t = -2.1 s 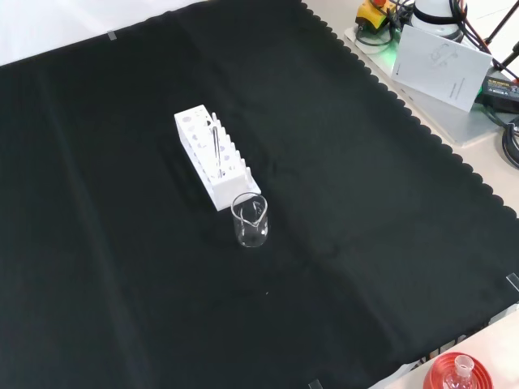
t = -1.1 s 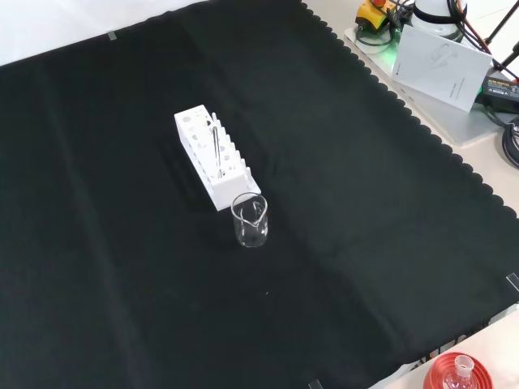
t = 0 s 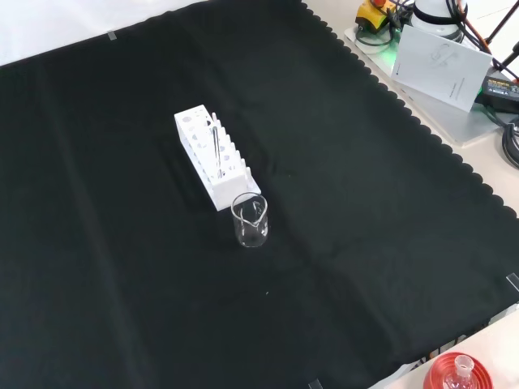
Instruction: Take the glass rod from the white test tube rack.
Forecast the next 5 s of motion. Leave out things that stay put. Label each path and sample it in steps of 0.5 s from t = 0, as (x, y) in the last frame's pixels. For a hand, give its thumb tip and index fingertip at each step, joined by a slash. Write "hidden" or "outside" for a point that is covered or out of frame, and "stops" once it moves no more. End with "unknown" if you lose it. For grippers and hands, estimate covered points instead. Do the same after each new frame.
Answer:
white five-fingered robot hand: outside outside outside (271, 18)/(241, 14) (271, 33)/(241, 30) (272, 56)/(242, 56) (274, 79)/(244, 81) (271, 96)/(242, 100) (263, 103)/(234, 108) (254, 110)/(225, 116) (242, 116)/(214, 123)

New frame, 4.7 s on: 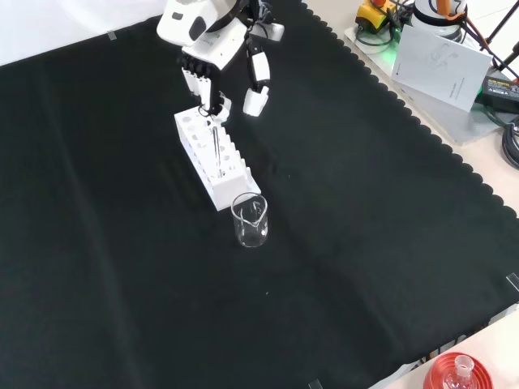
white five-fingered robot hand: (250, 113)/(221, 120) (237, 119)/(209, 125) (225, 124)/(197, 130) (224, 130)/(196, 138) (227, 133)/(197, 141) (227, 134)/(199, 141) (226, 137)/(200, 143) (225, 141)/(200, 147) (222, 141)/(203, 146) (218, 137)/(206, 141) (218, 130)/(206, 133)

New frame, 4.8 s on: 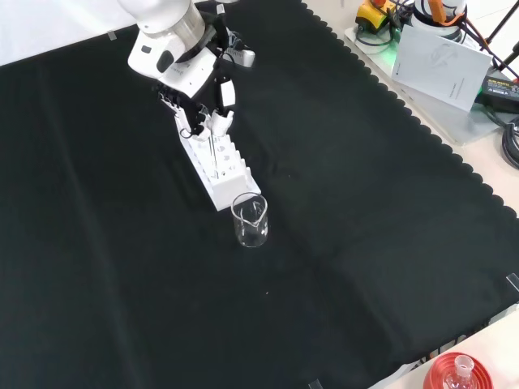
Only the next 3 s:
clear glass rod: (214, 158) (215, 151) (216, 145) (225, 131) (236, 119) (246, 121) (252, 122)
white five-fingered robot hand: (217, 134)/(205, 137) (219, 124)/(208, 127) (222, 114)/(211, 116) (234, 96)/(222, 99) (247, 81)/(234, 83) (258, 79)/(245, 81) (265, 78)/(252, 79)

